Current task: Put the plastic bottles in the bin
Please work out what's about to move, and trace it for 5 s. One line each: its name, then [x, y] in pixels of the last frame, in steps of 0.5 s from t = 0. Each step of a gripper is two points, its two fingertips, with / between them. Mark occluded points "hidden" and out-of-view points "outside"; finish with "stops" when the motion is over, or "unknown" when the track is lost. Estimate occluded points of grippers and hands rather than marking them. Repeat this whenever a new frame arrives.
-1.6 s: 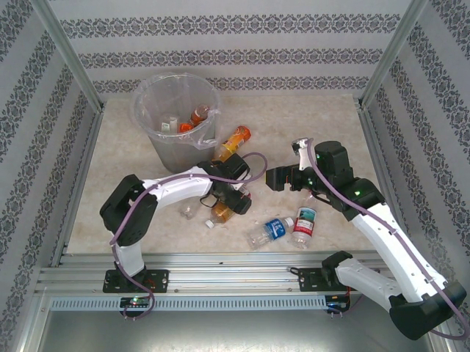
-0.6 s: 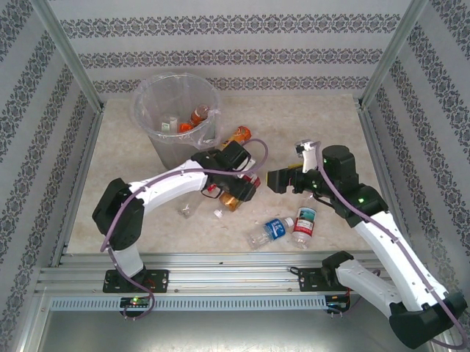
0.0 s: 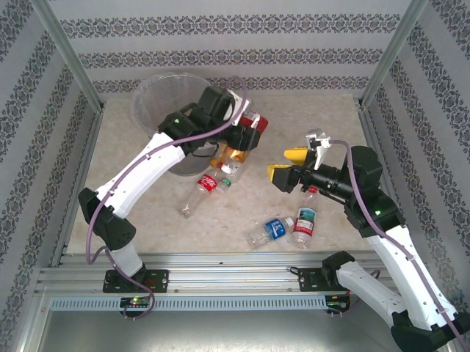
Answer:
amber tea bottle with red label: [245, 139] [212, 112] [187, 93] [188, 110] [189, 120] [194, 122] stops
robot's left gripper: [240, 131]/[256, 138] [202, 83]/[222, 87] [180, 84]/[198, 87] [188, 109]/[205, 112] [187, 116]/[207, 121] [178, 102]/[202, 108] [201, 125]/[222, 138] [231, 155]/[246, 173] [238, 161]/[251, 182] stops
robot's right gripper: [268, 167]/[284, 154] [274, 159]/[289, 143] [275, 160]/[292, 144] [276, 162]/[294, 147] [275, 162]/[294, 148] [274, 161]/[295, 152] [282, 165]/[306, 171] [279, 188]/[300, 198] [279, 212]/[295, 223] [278, 215]/[293, 226] [276, 214]/[289, 225]

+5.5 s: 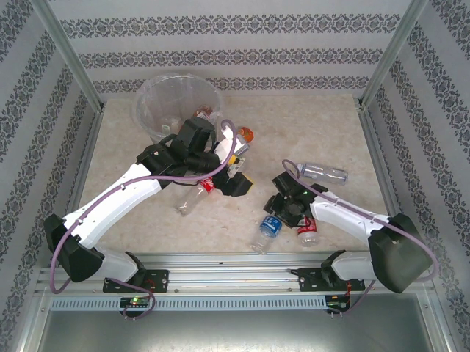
water bottle with blue label: [268, 232] [261, 225] [262, 206] [263, 193] [269, 178] [264, 171] [257, 163] [213, 114] [185, 95] [181, 106] [179, 114]
robot's left gripper: [240, 162]/[253, 184] [238, 164]/[252, 186] [233, 163]/[248, 182] [235, 159]/[251, 175] [248, 165]/[266, 175] [262, 168]/[277, 177] [257, 163]/[268, 169] [204, 111]/[219, 115] [178, 96]/[194, 99] [170, 104]/[191, 107] [166, 97]/[192, 100]
robot's right gripper: [269, 211]/[281, 219] [264, 202]/[271, 206] [264, 184]/[270, 187] [266, 167]/[271, 169] [274, 148]/[279, 149] [270, 143]/[274, 144] [272, 141]/[285, 144] [276, 151]/[290, 147] [274, 156]/[289, 153] [273, 160]/[290, 158] [274, 162]/[291, 159]

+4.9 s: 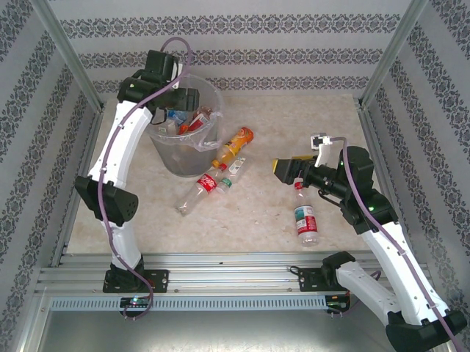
clear bottle with green neck band: [232, 172] [232, 172] [232, 172] hidden hidden hidden [234, 160] [246, 133] [233, 92] [188, 92] [184, 103]
robot's left gripper: [166, 98]/[192, 100] [180, 124]/[208, 134] [209, 160]/[233, 174] [219, 171]/[238, 182] [218, 179]/[234, 188] [221, 185]/[233, 191] [223, 177]/[232, 182] [234, 151]/[243, 156] [221, 115]/[233, 119] [179, 111]/[191, 112] [173, 116]/[187, 116]
robot's right gripper: [273, 162]/[291, 160] [275, 167]/[292, 163] [271, 180]/[286, 174] [272, 185]/[288, 179] [272, 186]/[289, 181] [272, 186]/[289, 181] [272, 186]/[290, 181] [275, 186]/[291, 177] [275, 180]/[291, 170] stops

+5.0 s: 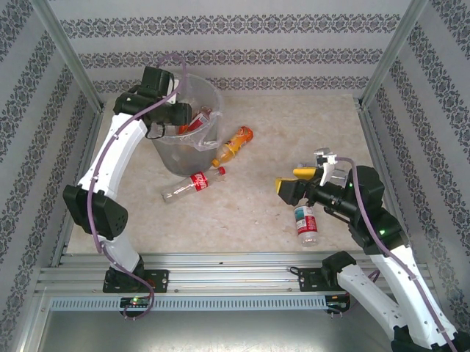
clear bottle with green neck band: [184, 103] [182, 114] stops
Coca-Cola bottle with red cap: [192, 185] [192, 185] [192, 185] [192, 185] [192, 185] [192, 185] [192, 185] [197, 187] [204, 194] [225, 172] [245, 149]
robot's left gripper: [173, 116]/[187, 116] [168, 116]/[189, 116] [157, 109]/[186, 113] [161, 153]/[187, 163] [169, 178]/[195, 187] [170, 179]/[194, 188] [171, 184]/[195, 195] [179, 189]/[200, 198] [193, 200]/[207, 207] [210, 199]/[221, 205] [235, 159]/[247, 165]

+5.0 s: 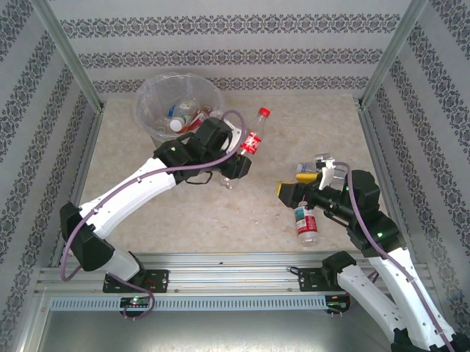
Coca-Cola bottle with red cap: [245, 149] [229, 108] [183, 90] [168, 91] [168, 93] [168, 96] stops
robot's left gripper: [235, 159]/[247, 166] [218, 114]/[232, 120] [168, 100]/[183, 104] [155, 103]/[170, 106] [153, 103]/[174, 108] [157, 101]/[175, 104] [183, 108]/[209, 120] [232, 144]/[249, 160] [245, 159]/[260, 175] stops
robot's right gripper: [277, 184]/[295, 177] [277, 183]/[295, 176] [276, 182]/[294, 176] [276, 182]/[294, 176] [275, 181]/[293, 175] [273, 179]/[292, 174] [277, 165]/[299, 169] [297, 168]/[321, 179] [314, 162]/[328, 183] [319, 161]/[328, 182] [327, 162]/[333, 182]

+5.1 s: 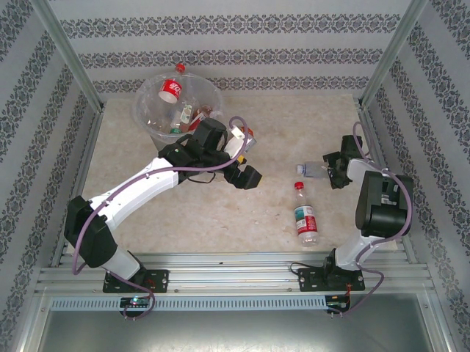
clear unlabelled bottle: [323, 170] [323, 155] [302, 154] [281, 153] [264, 153] [264, 153] [261, 146] [256, 130] [216, 94] [192, 105] [195, 110]
robot's left gripper: [247, 162]/[262, 178] [245, 163]/[260, 179] [245, 161]/[262, 176] [248, 160]/[264, 172] [253, 162]/[264, 170] [255, 164]/[262, 169] [254, 163]/[260, 168] [245, 142]/[254, 148] [203, 111]/[216, 117] [178, 113]/[193, 119] [174, 106]/[198, 116]
robot's right gripper: [329, 162]/[333, 180] [330, 147]/[333, 159] [302, 123]/[310, 131] [273, 133]/[283, 138] [262, 139]/[272, 143] [260, 139]/[271, 144] [264, 138]/[279, 145] [276, 149]/[294, 150] [278, 157]/[298, 154] stops

